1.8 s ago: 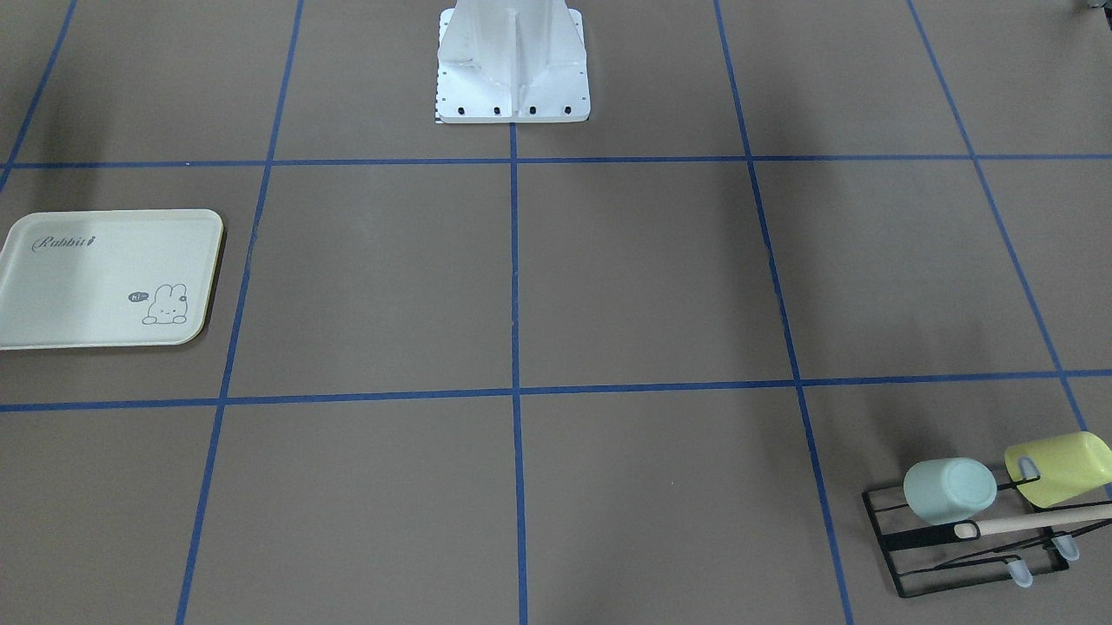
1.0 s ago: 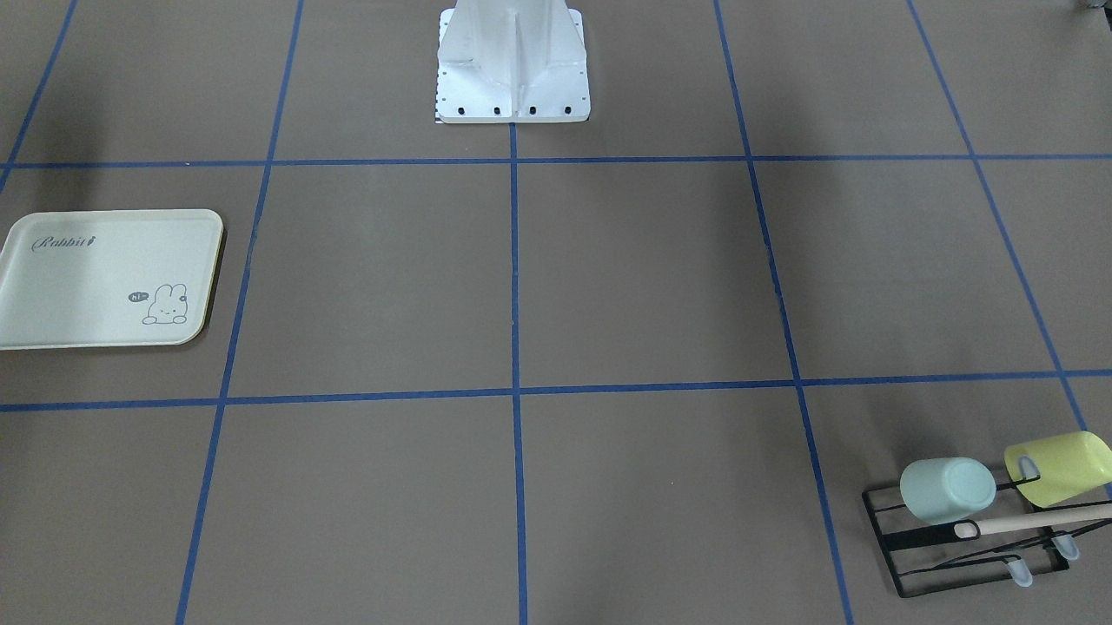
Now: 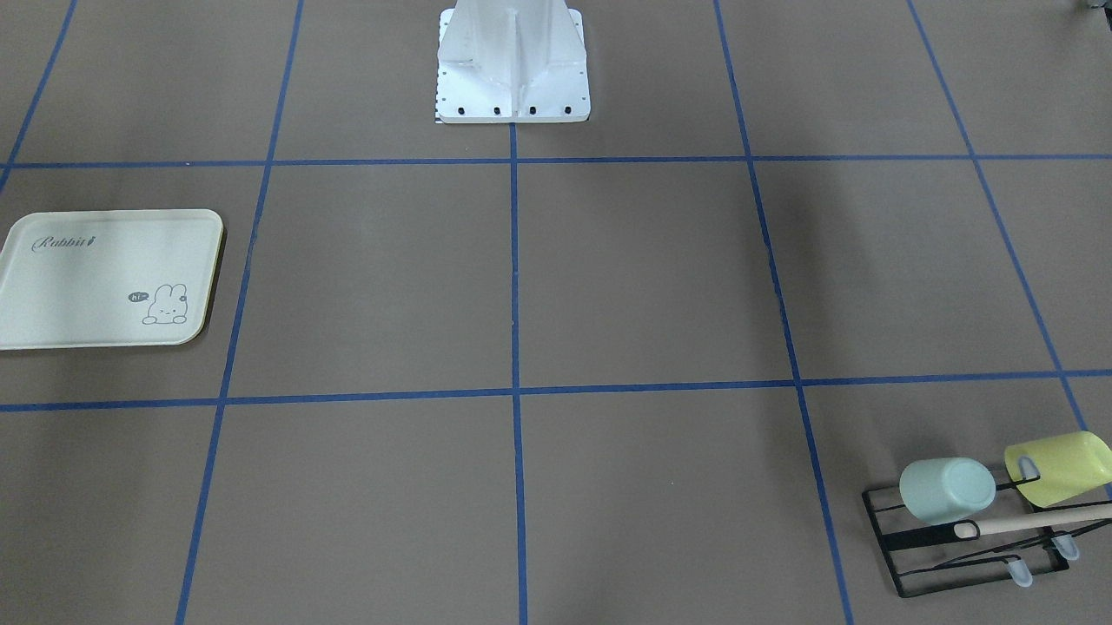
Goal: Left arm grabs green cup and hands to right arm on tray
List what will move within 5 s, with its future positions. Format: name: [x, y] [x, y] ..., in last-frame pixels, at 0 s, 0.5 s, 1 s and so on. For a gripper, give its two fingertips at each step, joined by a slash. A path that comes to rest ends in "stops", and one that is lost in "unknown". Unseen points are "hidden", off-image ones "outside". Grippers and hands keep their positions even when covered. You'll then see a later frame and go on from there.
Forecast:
robot's left gripper: outside outside outside/[1059, 414] [1045, 475]/[962, 460] [1005, 500]/[922, 492] [991, 501]/[910, 493] [983, 498]/[903, 491] [983, 496]/[906, 488] [978, 496]/[909, 489] [978, 501]/[921, 493] [992, 488]/[933, 479]

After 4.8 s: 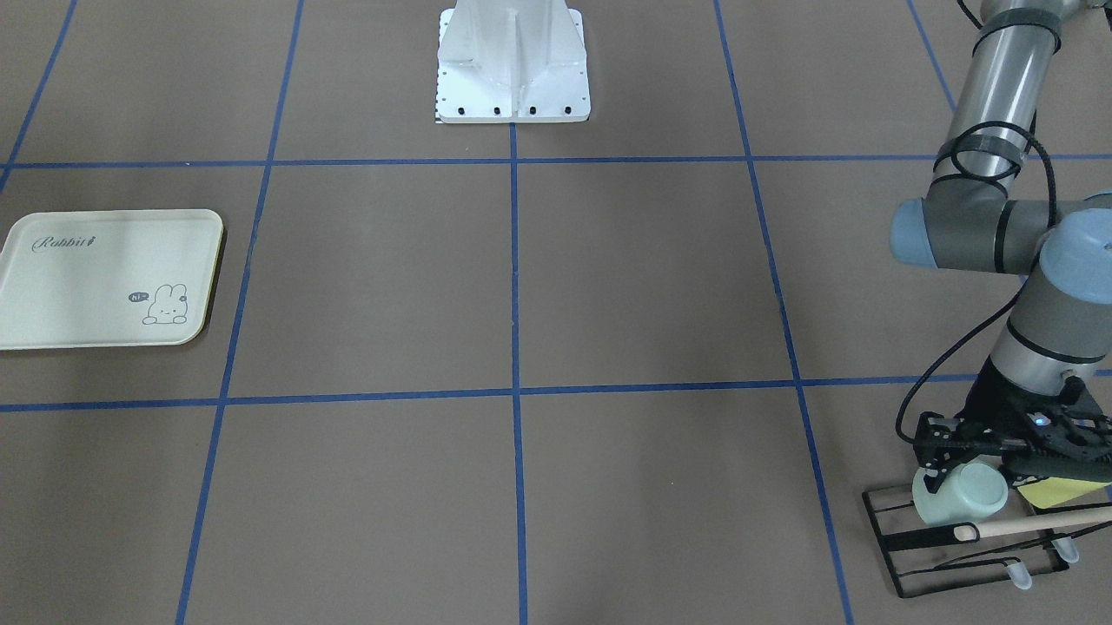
mint green cup: [959, 491] [965, 466] [972, 441] [978, 415] [916, 365] [848, 312] [781, 259] [714, 147] [653, 41] [616, 23] [580, 6]
robot's left gripper: [984, 499]/[926, 490] [1012, 468]/[952, 457] [1067, 434]/[1009, 420] [1002, 416]/[956, 406] [949, 403]/[909, 393] [870, 358]/[834, 347] [793, 263]/[762, 239] [711, 145]/[687, 103] [659, 28]/outside outside outside
robot's right gripper: outside outside outside outside [67, 219]/outside [172, 187]/[91, 236] [288, 146]/[229, 218] [339, 54]/[297, 155] outside/[400, 66] outside outside

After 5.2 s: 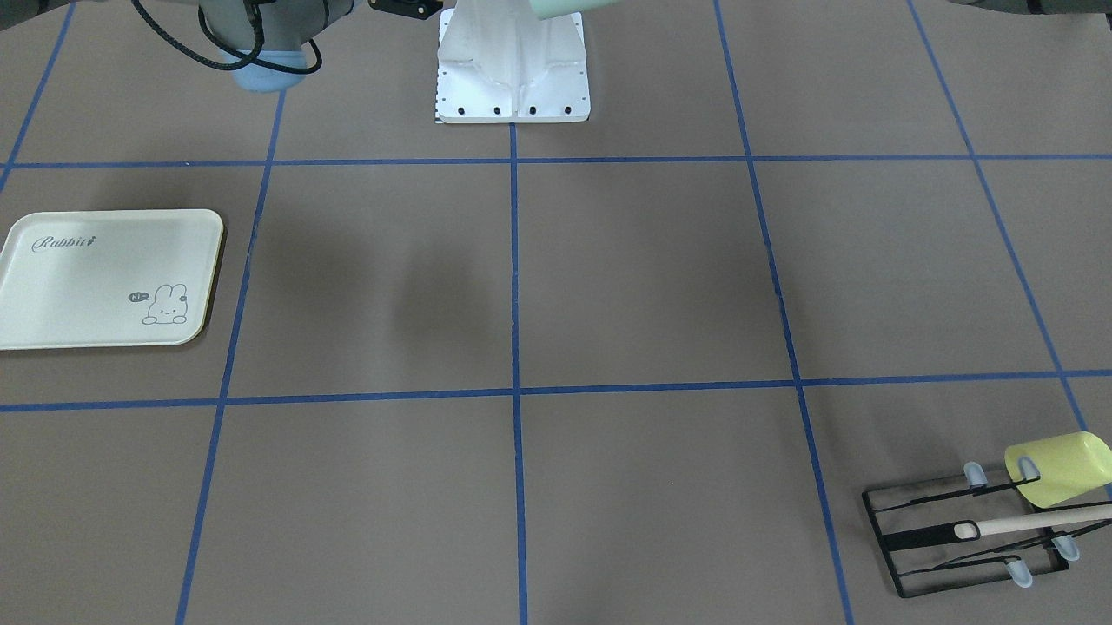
mint green cup: [566, 0] [557, 0] [548, 0] [545, 0] [544, 0] [543, 0] [540, 0] [540, 0] [540, 0] [540, 0] [535, 10]

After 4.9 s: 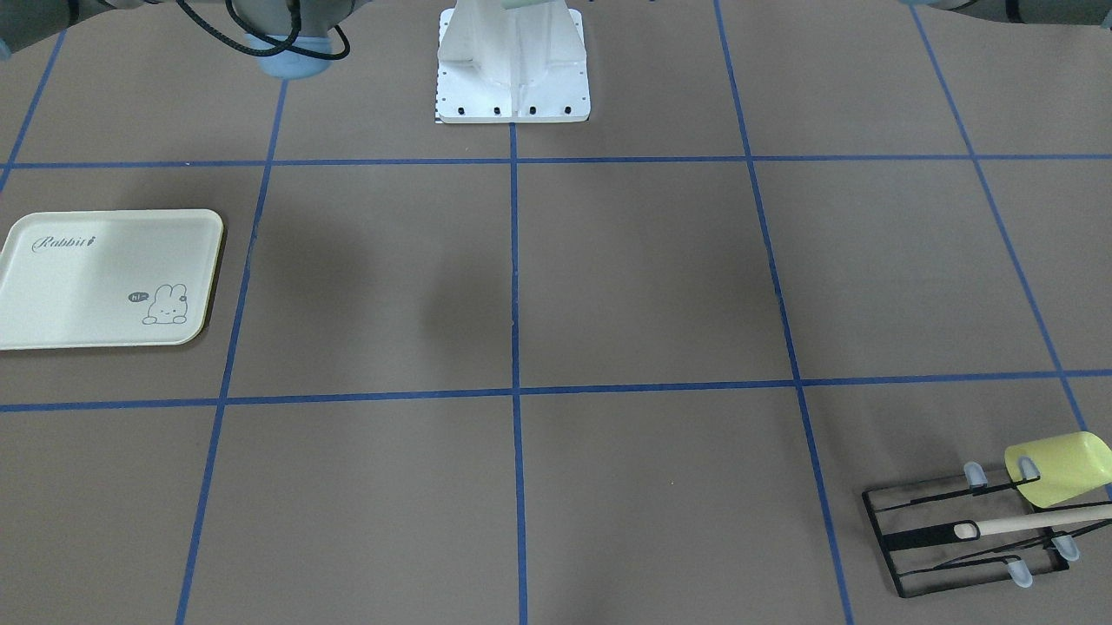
mint green cup: [540, 0] [511, 54] [482, 107] [405, 198] [285, 281] [184, 274] [82, 267] [8, 258] [6, 245] [1, 238] [37, 252]
robot's left gripper: outside outside [582, 4]/outside [598, 90]/[554, 18] [682, 212]/[633, 165] [854, 286]/[796, 259] [1025, 288]/[954, 270] outside/[1061, 244] outside outside outside
robot's right gripper: outside outside [502, 52]/[501, 57] [420, 200]/[418, 203] [293, 294]/[290, 296] [130, 322]/[126, 323] [44, 276]/[40, 277] [22, 248]/[18, 248] [24, 233]/[20, 234] [20, 228]/[16, 228] [69, 249]/[65, 249]

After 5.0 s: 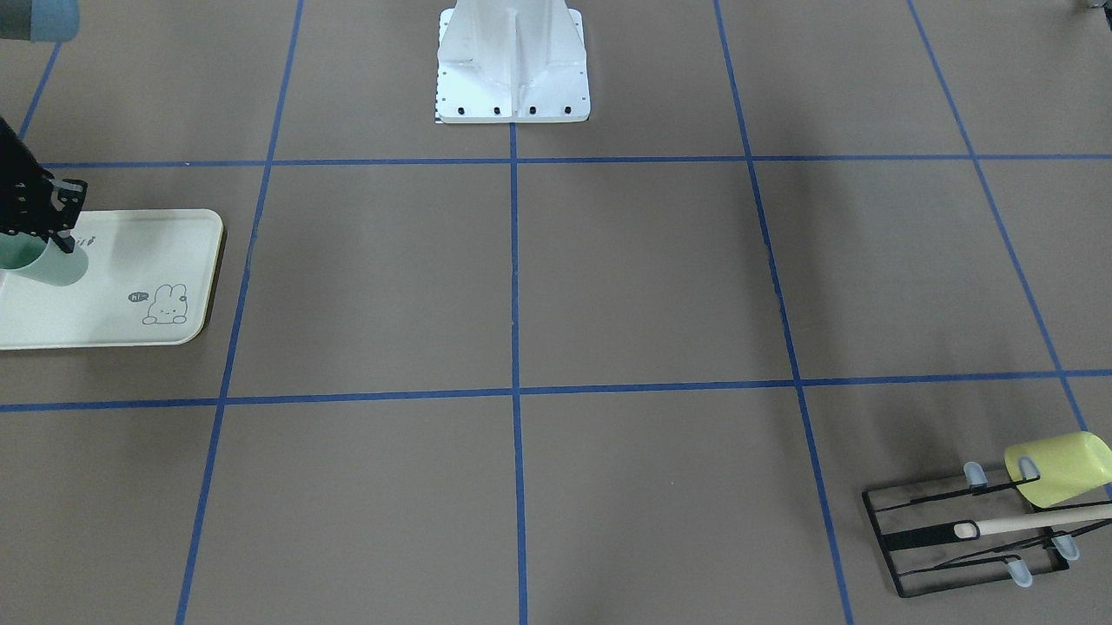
mint green cup: [40, 254] [55, 261] [70, 269] [86, 277] stops
robot's right gripper: [74, 252]/[71, 253] [109, 281]/[106, 281] [120, 283]/[116, 283] [145, 278]/[96, 284] [116, 265]/[42, 278] outside outside outside outside stops

